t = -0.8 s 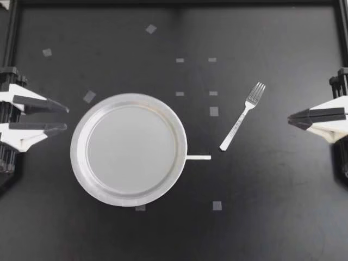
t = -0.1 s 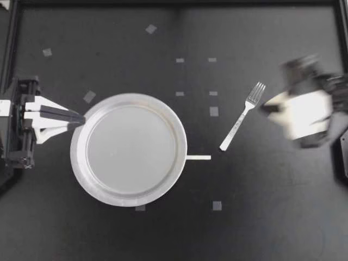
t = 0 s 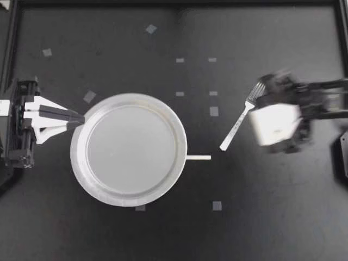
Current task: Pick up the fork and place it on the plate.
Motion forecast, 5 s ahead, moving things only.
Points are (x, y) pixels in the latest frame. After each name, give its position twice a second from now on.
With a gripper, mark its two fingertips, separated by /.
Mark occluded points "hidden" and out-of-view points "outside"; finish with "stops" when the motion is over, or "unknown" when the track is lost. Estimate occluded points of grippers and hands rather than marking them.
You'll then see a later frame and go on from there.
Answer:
silver fork: (243, 116) (243, 116) (243, 116) (231, 121) (220, 125) (209, 129) (197, 138) (166, 128) (143, 124) (136, 131) (135, 135)
robot's left gripper: (80, 120)/(80, 120) (90, 136)/(90, 136) (105, 156)/(105, 157) (107, 155)/(106, 157) (106, 155)/(106, 156) (105, 143)/(105, 145) (103, 114)/(101, 154) (101, 90)/(104, 115) (89, 85)/(100, 103) (102, 87)/(111, 101) (103, 94)/(104, 97)
robot's right gripper: (260, 123)/(255, 110) (256, 124)/(245, 102) (252, 122)/(241, 101) (252, 125)/(241, 105) (241, 116)/(241, 115) (216, 129)/(215, 128) (199, 128)/(199, 127) (162, 152)/(162, 152) (147, 120)/(147, 120) (133, 129)/(133, 129) (136, 132)/(136, 132)

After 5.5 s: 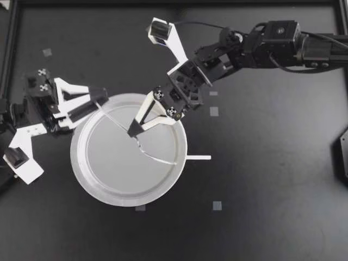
silver fork: (134, 135) (127, 150) (111, 157) (97, 174) (100, 170) (101, 169) (100, 171) (104, 171) (112, 171) stops
robot's left gripper: (102, 93)/(104, 97) (106, 121)/(106, 125) (75, 155)/(74, 159) (54, 189)/(54, 193) (61, 183)/(62, 187) (61, 174)/(68, 199) (59, 173)/(66, 199) (67, 172)/(72, 199) (76, 167)/(78, 197) (88, 157)/(83, 192) (86, 125)/(81, 168)
robot's right gripper: (129, 131)/(133, 130) (123, 95)/(130, 90) (143, 137)/(143, 128) (152, 142)/(149, 130) (154, 144)/(152, 133) (154, 144)/(151, 133) (154, 147)/(151, 135) (154, 152)/(151, 140) (155, 158)/(152, 146) (157, 162)/(150, 146) (169, 186)/(146, 155)

